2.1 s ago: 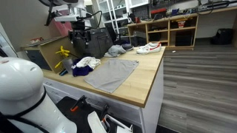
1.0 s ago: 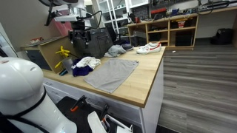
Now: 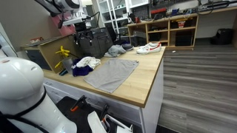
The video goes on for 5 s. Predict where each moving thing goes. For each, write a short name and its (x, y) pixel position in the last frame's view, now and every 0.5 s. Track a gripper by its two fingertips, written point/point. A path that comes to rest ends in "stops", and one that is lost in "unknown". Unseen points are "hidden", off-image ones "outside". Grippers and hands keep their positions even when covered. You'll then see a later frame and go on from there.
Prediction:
gripper: (91, 46)/(80, 47) (91, 48)/(81, 50) (88, 53)/(79, 55) (86, 56)/(76, 59) (88, 55)/(78, 58) (87, 56)/(78, 59) (85, 64)/(76, 67) (87, 70)/(77, 74) (88, 72)/(79, 77) (88, 75)/(78, 80) (87, 78)/(82, 80)

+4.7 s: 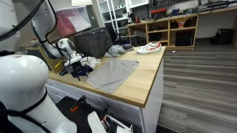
grey towel: (112, 74) (112, 74) (112, 74) (111, 74) (112, 74) (113, 74) (114, 73) (115, 73) stops
gripper: (88, 77)/(80, 80) (85, 78)/(83, 79) (83, 76)/(82, 77) (82, 72)/(82, 72) (86, 65)/(86, 65) (90, 61)/(90, 62) (94, 58)/(94, 58) (98, 57)/(97, 57) (101, 56)/(101, 56) (106, 54)/(105, 54) (108, 53)/(107, 53)

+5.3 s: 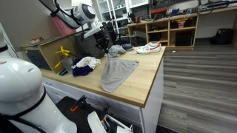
grey towel: (117, 73) (117, 73) (119, 72) (121, 69) (123, 69) stops
gripper: (108, 53)/(107, 53) (108, 54)/(108, 54) (115, 53)/(115, 53) (124, 50)/(123, 51) (130, 51)/(129, 51) (134, 56)/(134, 56) (137, 59)/(137, 59) (138, 58)/(138, 58) (140, 58)/(135, 59) (136, 49)/(127, 51) (126, 48)/(119, 49)

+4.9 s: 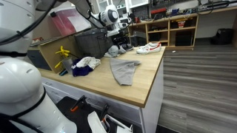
grey towel: (124, 70) (124, 70) (124, 70) (124, 70) (124, 70) (124, 70) (124, 70) (124, 70) (120, 70) (117, 71) (115, 71)
gripper: (128, 48)/(120, 49) (122, 50)/(116, 50) (121, 51)/(115, 51) (123, 55)/(118, 55) (117, 59)/(114, 59) (113, 60)/(113, 60) (113, 64)/(113, 64) (113, 66)/(113, 66) (107, 67)/(107, 67) (101, 70)/(101, 70) (102, 74)/(102, 74)

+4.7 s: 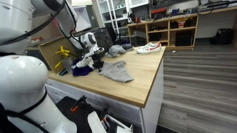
grey towel: (115, 71) (115, 71) (115, 71) (115, 71) (115, 71) (115, 72) (118, 76) (119, 80) stops
gripper: (101, 72)/(101, 72) (102, 75)/(102, 75) (105, 71)/(105, 71) (114, 69)/(114, 69) (117, 72)/(117, 72) (117, 74)/(117, 74) (119, 79)/(119, 79) (122, 84)/(121, 84) (119, 77)/(116, 76) (116, 63)/(112, 61) (112, 63)/(111, 62)

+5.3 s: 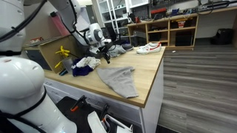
gripper: (109, 63)/(109, 63) (105, 65)/(105, 65) (106, 70)/(106, 70) (106, 70)/(106, 70) (107, 67)/(107, 67) (107, 65)/(107, 65) (109, 59)/(107, 59) (110, 59)/(105, 58) (105, 62)/(102, 60) (105, 63)/(102, 61) (104, 65)/(102, 63)

